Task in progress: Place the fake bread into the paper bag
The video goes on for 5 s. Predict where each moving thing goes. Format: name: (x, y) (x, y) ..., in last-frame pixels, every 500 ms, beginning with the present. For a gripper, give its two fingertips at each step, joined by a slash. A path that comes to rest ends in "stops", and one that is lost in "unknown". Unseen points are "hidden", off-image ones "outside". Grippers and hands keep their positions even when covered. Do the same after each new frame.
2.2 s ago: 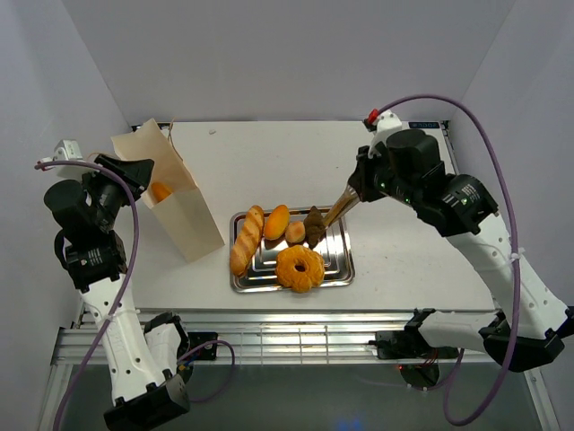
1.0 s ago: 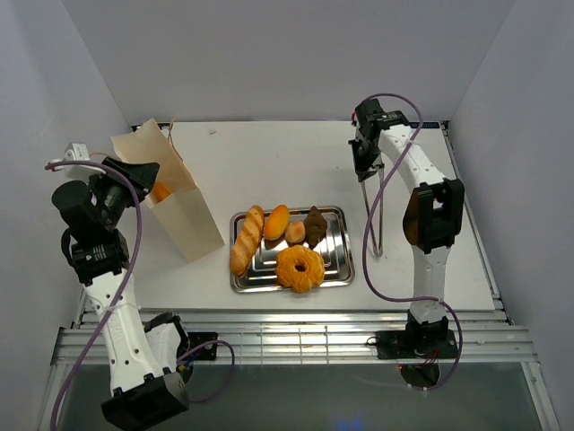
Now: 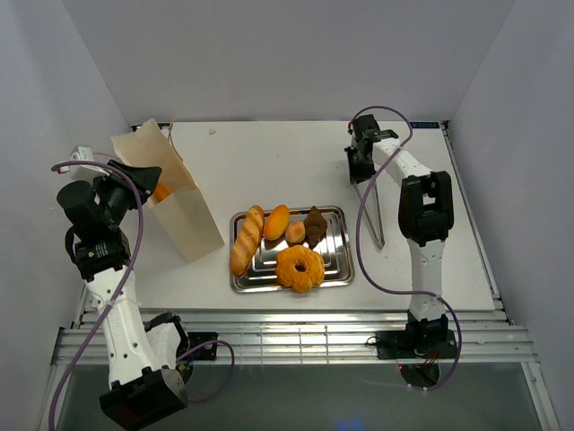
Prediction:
metal tongs: (369, 205) (370, 207) (370, 207) (369, 208) (366, 208) (367, 202) (367, 196) (347, 213) (307, 268) (293, 281) (286, 284)
robot's left gripper: (151, 174)/(158, 167) (151, 175)/(160, 167) (152, 175)/(161, 167) (153, 175)/(162, 168) (153, 176)/(162, 168) (153, 176)/(162, 168) (153, 176)/(162, 168) (153, 176)/(162, 168) (150, 178)/(160, 169) (133, 170)/(144, 161) (98, 173)/(115, 157)
robot's right gripper: (352, 183)/(356, 183) (349, 185)/(363, 184) (354, 200)/(379, 199) (356, 209)/(381, 208) (356, 207)/(377, 207) (361, 212)/(378, 212) (370, 211)/(371, 211) (338, 210)/(339, 210) (302, 273)/(305, 272) (285, 288)/(289, 288) (281, 290)/(285, 290)

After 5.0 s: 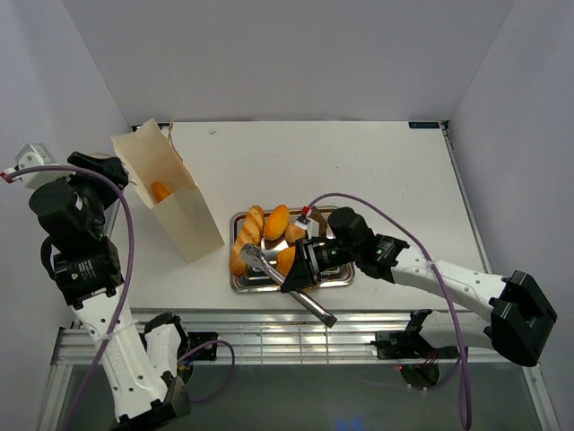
metal tongs: (286, 284) (285, 289) (284, 294) (286, 271) (288, 257) (288, 253) (286, 249) (288, 252) (290, 255) (296, 247) (347, 189)
robot's left gripper: (98, 173)/(115, 157) (93, 187)/(112, 170) (87, 186)/(107, 167) (94, 185)/(114, 167) (96, 185)/(116, 168) (99, 185)/(119, 168) (100, 185)/(120, 168) (101, 185)/(121, 168) (103, 185)/(122, 169) stops
robot's right gripper: (281, 290)/(285, 290) (288, 304)/(295, 305) (279, 300)/(287, 304) (276, 265)/(284, 271) (281, 258)/(289, 264) (281, 255)/(290, 262) (281, 251)/(290, 259) (281, 243)/(288, 250) (286, 253)/(292, 259) (291, 253)/(293, 255) (341, 191)/(343, 192)

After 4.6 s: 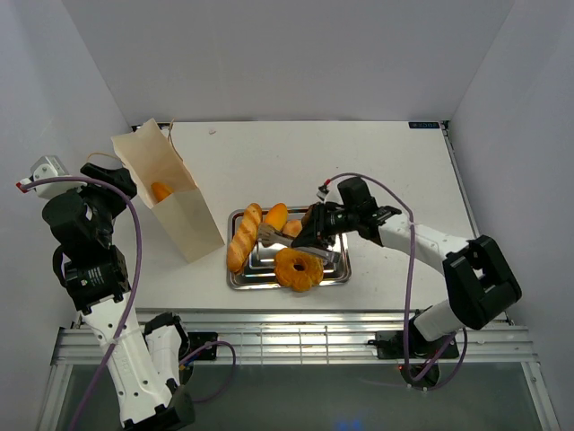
metal tongs: (297, 245) (351, 193) (369, 216) (372, 237) (369, 234) (367, 233) (359, 226) (340, 232) (318, 245) (315, 250) (303, 255)
robot's left gripper: (105, 185)/(124, 168) (108, 184)/(126, 168) (111, 183)/(129, 168) (114, 184)/(132, 169) (116, 185)/(134, 171) stops
robot's right gripper: (293, 244)/(294, 246) (351, 194)/(354, 195) (366, 217)/(370, 218) (369, 235)/(377, 237) (365, 232)/(379, 236) (367, 231)/(375, 234) (366, 236)/(367, 236) (323, 229)/(324, 229) (310, 248)/(313, 252) (307, 249)/(311, 255) (295, 257)/(301, 263)

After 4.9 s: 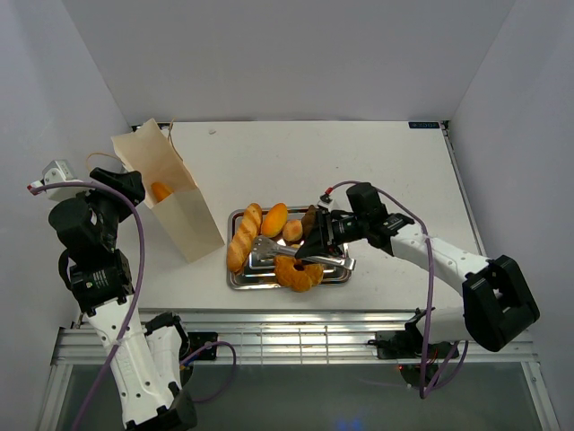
metal tongs: (303, 255) (305, 258) (338, 229) (354, 232) (354, 242) (353, 247) (350, 248) (346, 249) (343, 247) (344, 248) (347, 239)
brown croissant: (312, 224) (312, 224) (312, 224) (312, 224) (312, 224) (312, 224) (312, 224) (312, 224) (312, 223) (311, 220) (309, 201)
robot's right gripper: (295, 257)/(300, 262) (299, 259)/(305, 265) (341, 222)/(347, 229) (346, 233)/(353, 240) (346, 245)/(353, 252) (344, 247)/(351, 254) (343, 254)/(350, 262) (340, 248)/(346, 257) (339, 244)/(343, 253) (339, 246)/(343, 254) (343, 245)/(343, 246)

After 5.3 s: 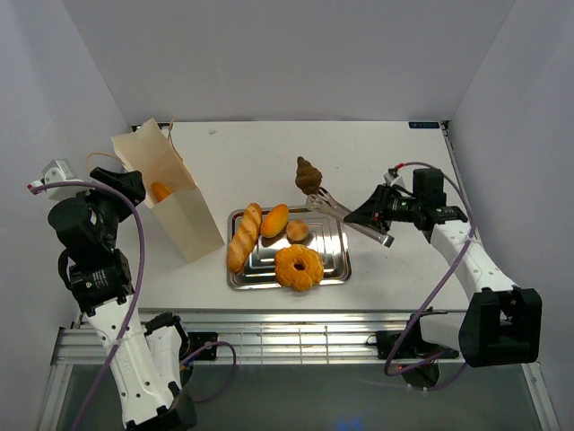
metal tongs: (349, 219) (288, 187) (250, 194) (230, 193) (225, 189) (225, 189) (228, 189) (237, 181) (275, 181) (315, 197) (352, 223)
brown croissant: (309, 177) (222, 148) (180, 161) (158, 163) (152, 167) (149, 180) (151, 183) hidden hidden hidden hidden
robot's left gripper: (119, 185)/(137, 171) (101, 182)/(121, 166) (94, 187)/(113, 169) (94, 187)/(113, 170) (95, 186)/(114, 170) (95, 186)/(114, 169) (96, 185)/(114, 169) (96, 184)/(115, 168) (98, 185)/(116, 169) (103, 183)/(122, 167) (114, 179)/(131, 165)
robot's right gripper: (344, 220)/(345, 221) (286, 190)/(287, 190) (239, 199)/(240, 200) (226, 194)/(229, 197) (222, 190)/(226, 195) (222, 191)/(225, 196) (224, 190)/(227, 195) (237, 183)/(238, 185) (263, 188)/(263, 190) (337, 185)/(339, 187) (368, 238)/(372, 239)

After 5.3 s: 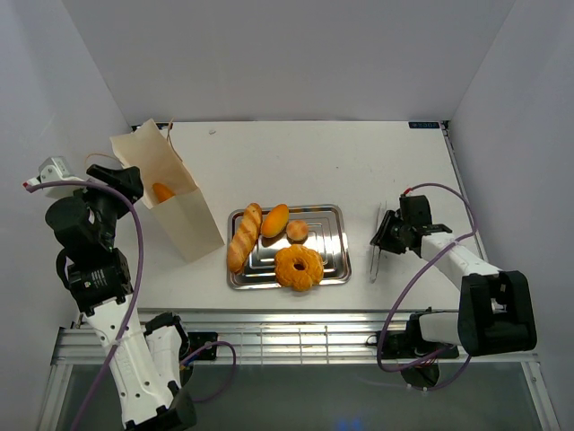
metal tongs: (378, 242) (370, 244) (363, 242) (362, 242) (362, 242) (362, 243) (363, 243) (357, 246) (329, 256) (334, 267) (336, 272)
robot's left gripper: (118, 181)/(135, 167) (122, 180)/(138, 167) (131, 182)/(146, 170) (135, 183)/(150, 171) (138, 184)/(152, 172) (139, 185)/(154, 174) (141, 185)/(155, 174) (131, 182)/(147, 170) (98, 182)/(119, 164) (84, 197)/(107, 172) (91, 201)/(112, 174)
robot's right gripper: (372, 243)/(379, 246) (363, 244)/(374, 249) (357, 242)/(376, 249) (357, 244)/(374, 250) (358, 243)/(372, 248) (357, 245)/(368, 249) (358, 247)/(361, 248) (350, 242)/(353, 242) (327, 261)/(328, 261) (331, 272)/(332, 272) (335, 278)/(335, 278)

